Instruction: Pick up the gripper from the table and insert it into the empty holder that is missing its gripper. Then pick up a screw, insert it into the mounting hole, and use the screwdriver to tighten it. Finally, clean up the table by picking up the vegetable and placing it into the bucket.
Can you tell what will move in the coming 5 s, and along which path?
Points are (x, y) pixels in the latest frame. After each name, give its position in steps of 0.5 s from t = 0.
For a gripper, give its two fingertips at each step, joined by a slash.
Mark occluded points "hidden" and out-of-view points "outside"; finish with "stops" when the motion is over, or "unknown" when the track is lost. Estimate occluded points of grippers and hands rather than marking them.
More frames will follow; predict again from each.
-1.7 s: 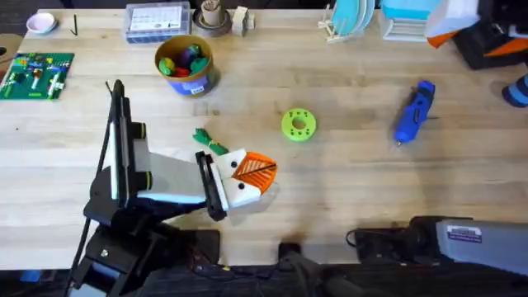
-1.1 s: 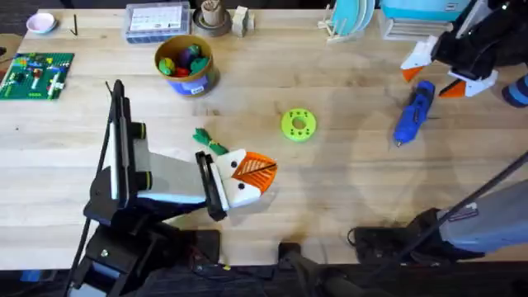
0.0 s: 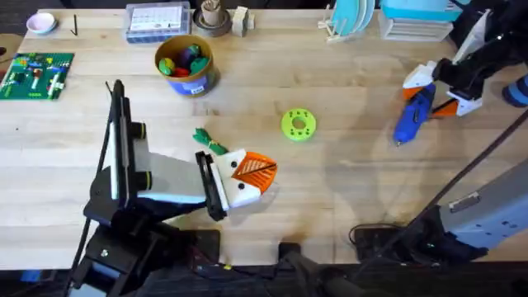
blue electric screwdriver: (414, 113) (415, 112) (414, 114) (413, 63) (413, 12) (446, 2) (471, 6) (391, 22) (305, 43) (241, 66) (215, 73)
right gripper: (404, 101)/(429, 116) (409, 102)/(427, 115) (409, 104)/(426, 117) outside outside outside outside outside (313, 3)/(309, 11) (235, 19)/(219, 54) (208, 36)/(192, 79)

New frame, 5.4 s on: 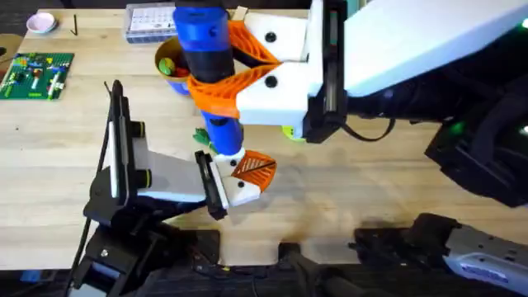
blue electric screwdriver: (210, 76) (207, 81) (210, 86) (213, 90) (214, 91) (211, 85) (210, 83) (209, 84) (219, 79) (272, 53) (317, 48)
right gripper: (203, 40)/(188, 85) (197, 47)/(183, 94) (200, 51)/(186, 98) (204, 54)/(190, 101) (204, 55)/(190, 102) (202, 50)/(188, 97) (200, 48)/(186, 95) (199, 49)/(184, 95) (209, 45)/(194, 88) (264, 23)/(248, 48) (311, 25)/(297, 40)

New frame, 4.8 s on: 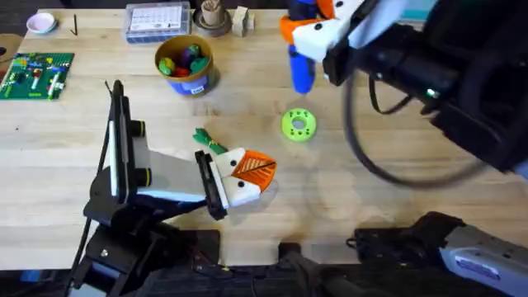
blue electric screwdriver: (304, 37) (337, 64) (352, 74) (354, 71) stops
left gripper: (275, 161)/(276, 165) (275, 161)/(276, 165) (275, 161)/(276, 165) (273, 157)/(278, 169) (272, 155)/(279, 171) (271, 152)/(281, 174) (251, 131)/(279, 173) (196, 113)/(243, 132) (151, 110)/(207, 106) (163, 131)/(212, 111) (174, 150)/(219, 118)
right gripper: (297, 10)/(280, 25) (331, 49)/(321, 62) (348, 62)/(337, 78) (351, 53)/(336, 77) (353, 29)/(333, 59) (359, 4)/(332, 26) (360, 0)/(331, 11) (355, 0)/(327, 10) stops

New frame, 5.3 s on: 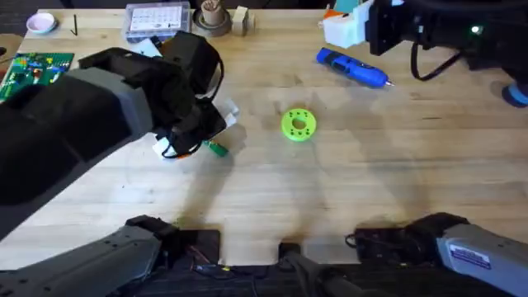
green toy vegetable: (210, 142) (210, 142) (210, 142) (208, 143) (207, 145) (205, 146) hidden hidden hidden (190, 61) (189, 60)
left gripper: (182, 156)/(227, 125) (189, 158)/(230, 129) (192, 163)/(229, 134) (197, 162)/(226, 139) (202, 160)/(222, 144) (206, 158)/(218, 148) (195, 117)/(206, 108) (184, 75)/(195, 67) (176, 62)/(196, 48) (170, 68)/(204, 45) (145, 52)/(201, 25)
right gripper: (355, 0)/(327, 10) (355, 0)/(327, 10) (355, 0)/(327, 10) (355, 0)/(326, 10) (355, 0)/(326, 10) (355, 0)/(326, 10) (355, 0)/(326, 10) (355, 0)/(326, 10) (355, 0)/(326, 10) (355, 0)/(326, 10) (360, 9)/(324, 28)

